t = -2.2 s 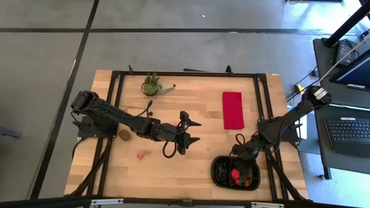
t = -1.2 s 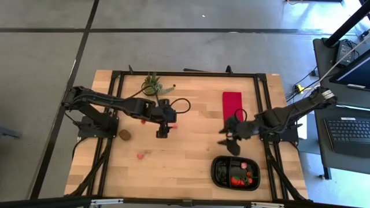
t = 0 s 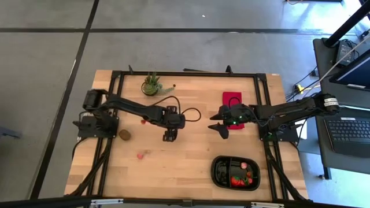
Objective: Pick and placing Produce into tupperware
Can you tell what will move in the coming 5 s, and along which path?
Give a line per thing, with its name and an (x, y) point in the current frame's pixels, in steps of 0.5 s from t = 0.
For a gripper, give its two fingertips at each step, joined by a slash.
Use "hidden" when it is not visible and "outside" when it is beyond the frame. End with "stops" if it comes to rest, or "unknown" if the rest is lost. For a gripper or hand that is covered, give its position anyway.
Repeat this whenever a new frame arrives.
robot's left gripper: (177, 120)/(175, 131) (176, 118)/(175, 128) (176, 122)/(175, 132) (175, 124)/(175, 131) (175, 125)/(175, 129) (178, 124)/(178, 128) (195, 121)/(194, 125) (202, 117)/(201, 122) (207, 118)/(206, 123) stops

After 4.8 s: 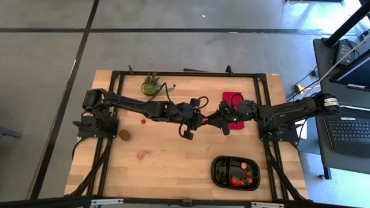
pink fruit piece: (205, 120) (206, 122) (221, 148) hidden (234, 168) (235, 172) stops
robot's left gripper: (207, 118)/(206, 122) (201, 124)/(199, 130) (193, 125)/(191, 131) (193, 125)/(191, 130) (192, 129)/(190, 134) (192, 124)/(191, 128) (171, 119)/(171, 122) (164, 125)/(163, 129) (163, 129)/(160, 140) (163, 128)/(161, 141) (158, 141)/(155, 153)
robot's right gripper: (204, 123)/(204, 120) (206, 125)/(206, 122) (218, 149)/(218, 147) (238, 161)/(240, 159) (238, 164)/(241, 161) (236, 164)/(239, 159) (225, 157)/(228, 152) (205, 137)/(205, 131) (202, 123)/(203, 117) stops

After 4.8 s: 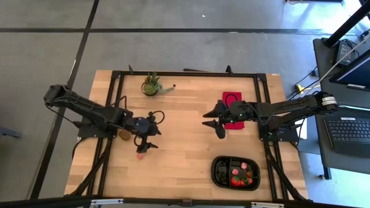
pink fruit piece: (140, 156) hidden hidden hidden hidden hidden hidden hidden hidden hidden (196, 120)
robot's left gripper: (161, 135)/(158, 147) (147, 144)/(148, 154) (138, 150)/(143, 159) (136, 151)/(141, 160) (137, 150)/(142, 160) (138, 151)/(142, 159) (138, 152)/(141, 158) (141, 151)/(142, 154) (167, 143)/(166, 146) (193, 125)/(192, 130) (198, 115)/(198, 120)

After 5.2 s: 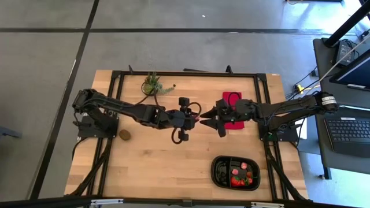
pink fruit piece: (197, 118) (198, 120) (199, 121) (205, 132) (212, 143) (223, 159) hidden hidden hidden (238, 165) (238, 165)
robot's left gripper: (199, 114)/(199, 118) (203, 117)/(202, 122) (203, 118)/(203, 123) (203, 118)/(202, 124) (200, 117)/(198, 128) (187, 120)/(186, 131) (187, 120)/(186, 131) (187, 120)/(186, 131) (185, 120)/(184, 131) (173, 116)/(173, 127) (157, 110)/(161, 119)
robot's right gripper: (200, 122)/(200, 117) (200, 122)/(200, 116) (200, 122)/(200, 118) (200, 121)/(200, 119) (202, 127)/(202, 125) (222, 160)/(221, 158) (238, 165)/(239, 163) (238, 165)/(239, 163) (237, 166)/(240, 162) (226, 162)/(229, 158) (213, 139)/(213, 134)

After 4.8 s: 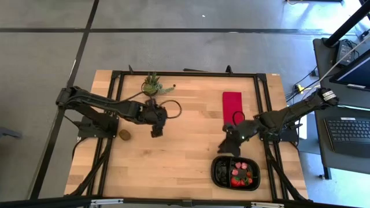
robot's left gripper: (162, 113)/(164, 122) (157, 109)/(161, 118) (162, 109)/(167, 117) (150, 107)/(157, 114) (149, 106)/(155, 113) (149, 110)/(154, 117) (149, 111)/(154, 118) (149, 112)/(154, 118) (151, 115)/(153, 118) stops
robot's right gripper: (218, 153)/(218, 148) (208, 119)/(210, 112) stops

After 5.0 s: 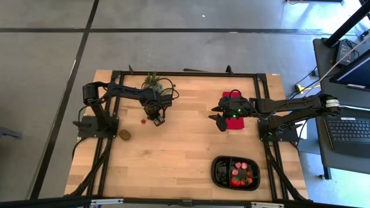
blackberry: hidden hidden hidden (205, 147) (214, 158) (222, 166) (223, 168) stops
robot's left gripper: (151, 116)/(153, 118) (152, 117)/(152, 117) (171, 129)/(171, 129) (202, 139)/(202, 139) (218, 160)/(218, 160) (225, 169)/(225, 169) (226, 166)/(226, 166) (226, 164)/(226, 166) (227, 160)/(225, 166) (210, 136)/(208, 143) (185, 95)/(187, 103)
robot's right gripper: (209, 117)/(211, 110) (209, 117)/(211, 110) (209, 117)/(211, 110) (210, 118)/(213, 111) (210, 118)/(213, 111) (213, 119)/(216, 113) stops

